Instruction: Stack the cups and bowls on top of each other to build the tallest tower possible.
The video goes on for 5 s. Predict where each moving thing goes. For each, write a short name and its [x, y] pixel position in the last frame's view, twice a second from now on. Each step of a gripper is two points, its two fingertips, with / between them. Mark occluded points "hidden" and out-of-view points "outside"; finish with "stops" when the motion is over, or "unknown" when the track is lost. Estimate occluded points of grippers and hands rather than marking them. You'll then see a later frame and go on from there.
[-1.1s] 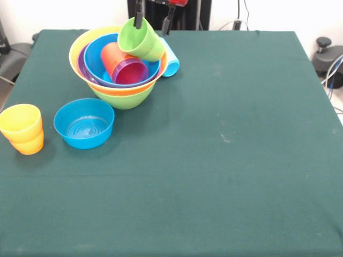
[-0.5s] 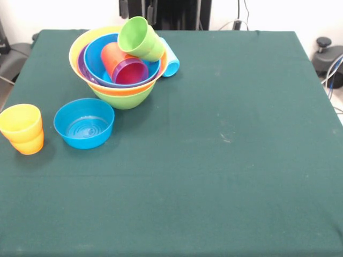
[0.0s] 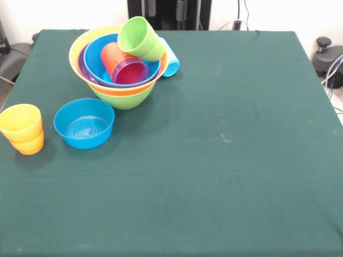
green cup: [141, 39] [141, 39] [141, 39] [141, 39] [141, 39] [141, 39] [141, 39] [141, 39] [141, 39] [140, 48] [146, 89]
orange cup: [122, 62] [122, 62] [122, 62] [122, 62] [122, 62] [122, 62] [122, 62] [122, 62] [122, 62] [120, 70] [121, 77]
purple cup: [127, 68] [127, 68] [127, 68] [127, 68] [127, 68] [127, 68] [127, 68] [127, 68] [127, 68] [125, 77] [122, 87]
deep blue bowl: [122, 61] [122, 61] [122, 61] [122, 61] [122, 61] [122, 61] [122, 61] [122, 61] [122, 61] [120, 69] [125, 82]
purple bowl: [119, 64] [119, 64] [119, 64] [119, 64] [119, 64] [119, 64] [119, 64] [119, 64] [119, 64] [118, 69] [125, 77]
large orange bowl: [118, 62] [118, 62] [118, 62] [118, 62] [118, 62] [118, 62] [118, 62] [118, 62] [118, 62] [117, 64] [124, 76]
shallow blue bowl: [84, 123] [84, 123] [84, 123] [84, 123] [84, 123] [84, 123] [84, 123] [84, 123] [84, 123] [82, 125] [76, 130]
robot gripper: [151, 16]/[180, 21] [152, 22]/[180, 28] [137, 33]/[167, 39] [121, 47]/[152, 53] [101, 58]/[131, 65] [97, 69]/[125, 75] [104, 82]/[130, 88] [106, 86]/[133, 93] [106, 87]/[132, 94] [101, 101]/[126, 108] [94, 118]/[120, 126]

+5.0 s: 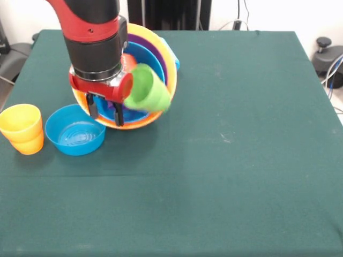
green cup: [146, 89] [144, 180] hidden hidden hidden hidden hidden hidden hidden hidden hidden
orange cup: [121, 77] [139, 127] [138, 185] [142, 231] hidden hidden hidden hidden hidden hidden hidden
purple cup: [122, 87] [133, 132] [128, 186] [132, 235] hidden hidden hidden hidden hidden hidden hidden
deep blue bowl: [125, 82] [142, 119] [171, 146] [213, 141] hidden hidden hidden hidden hidden hidden hidden
purple bowl: [125, 77] [146, 99] [160, 103] [173, 102] hidden hidden hidden hidden hidden hidden hidden
large orange bowl: [124, 76] [146, 99] [162, 102] [174, 100] hidden hidden hidden hidden hidden hidden hidden
shallow blue bowl: [76, 130] [69, 129] [68, 128] [68, 128] hidden hidden hidden hidden hidden hidden hidden
robot gripper: [94, 118]/[120, 126] [87, 122]/[112, 130] [83, 122]/[108, 130] [81, 119]/[107, 127] outside outside outside outside outside outside outside

